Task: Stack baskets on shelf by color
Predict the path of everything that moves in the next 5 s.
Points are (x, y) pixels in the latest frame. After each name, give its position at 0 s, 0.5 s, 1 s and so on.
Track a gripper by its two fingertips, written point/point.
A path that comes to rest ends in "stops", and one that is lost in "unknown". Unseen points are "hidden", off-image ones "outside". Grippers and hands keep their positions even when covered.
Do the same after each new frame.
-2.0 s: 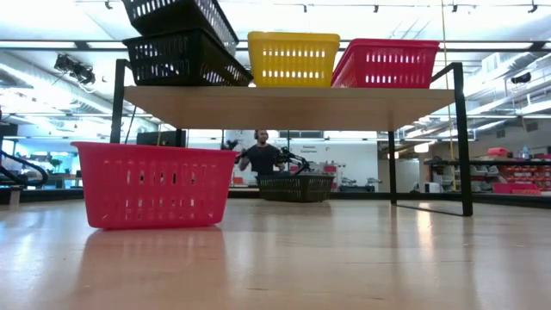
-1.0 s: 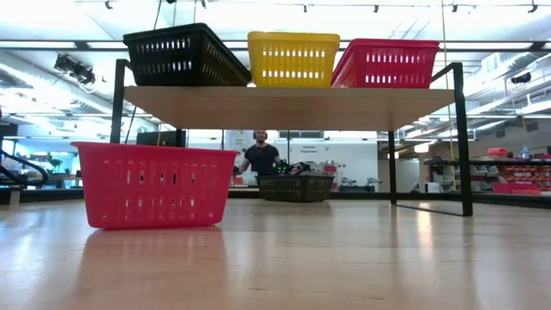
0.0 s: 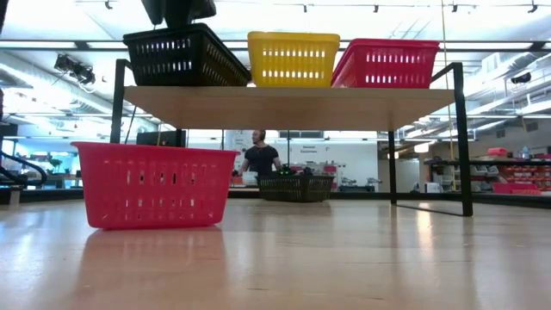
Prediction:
robot's left gripper: (177, 45)/(155, 24) (179, 42)/(169, 31) (183, 32)/(182, 30) (193, 41)/(192, 40) (192, 39)/(190, 36) (193, 40)/(190, 35) (193, 43)/(187, 34) outside outside outside (167, 33)/(159, 1)

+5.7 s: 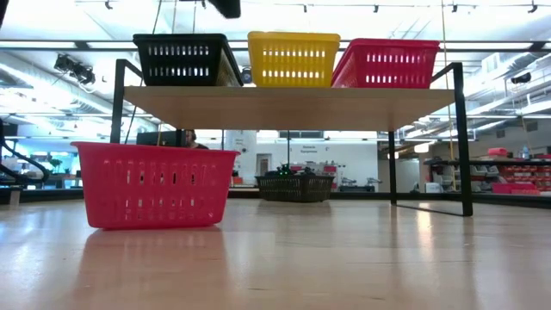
yellow plastic basket: hidden hidden hidden hidden hidden hidden (462, 5) (402, 4) (349, 9) (317, 16) (309, 21)
robot's left gripper: (231, 19)/outside outside outside outside outside outside outside outside outside outside outside

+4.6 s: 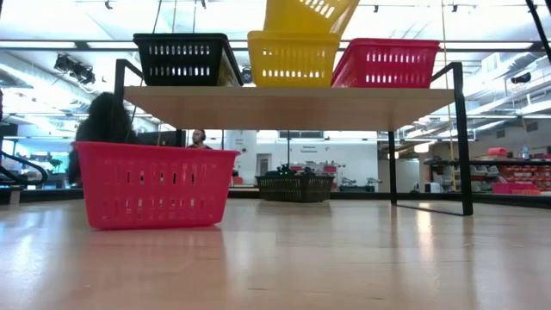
yellow plastic basket: (311, 17) (308, 22) (307, 24) (302, 27) (294, 32) (293, 38) (293, 50) stops
robot's right gripper: outside outside outside outside outside (295, 18)/(294, 21) (286, 13)/(286, 20) outside outside outside outside/(194, 22)

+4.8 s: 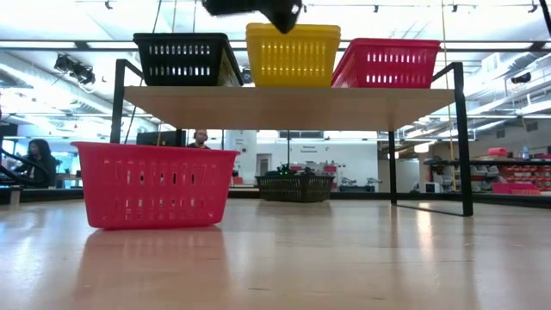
red plastic basket: (155, 185) (155, 185) (155, 185) (160, 185) (171, 184) (183, 184) (212, 158) (266, 93) (319, 29) (364, 13) (385, 24)
robot's right gripper: outside/(207, 7) (187, 1)/(195, 43) (209, 71)/(211, 89) (156, 51)/(168, 75) (102, 114)/(128, 126) (160, 178)/(170, 173) (224, 148)/(224, 149) outside outside outside (405, 4)/(404, 4)

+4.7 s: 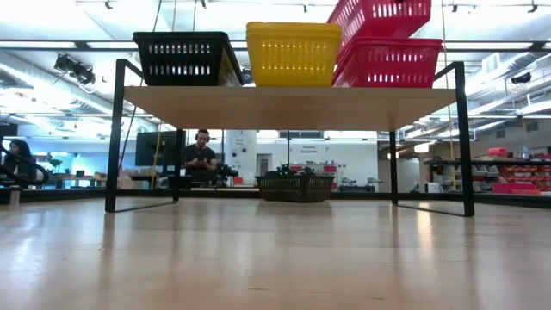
red plastic basket: (380, 20) (386, 26) (381, 31) (374, 28) (374, 28) (377, 33) (379, 41) (380, 47) (380, 52) (383, 55) (387, 56)
robot's right gripper: outside (403, 4)/(402, 4) (395, 13)/(395, 13) (388, 13)/(387, 13) (383, 8)/(377, 14) (389, 20)/(383, 26) (387, 15)/(385, 17) (398, 25)/(390, 36) (412, 41)/(404, 49) (419, 57)/(418, 58) (425, 57)/(421, 60)

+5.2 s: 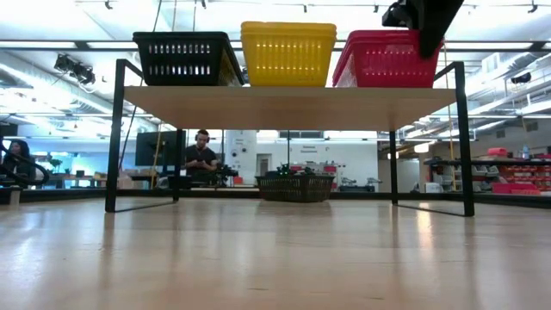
robot's left gripper: outside outside outside outside (235, 12)/(243, 3) (250, 78)/(258, 70) (252, 132)/(261, 128) (259, 147)/(272, 144) (261, 169)/(274, 167) (265, 176)/(275, 174) (269, 176)/(274, 176)
robot's right gripper: (428, 57)/(424, 60) (438, 52)/(434, 55) (426, 34)/(422, 38) outside outside outside outside outside stops

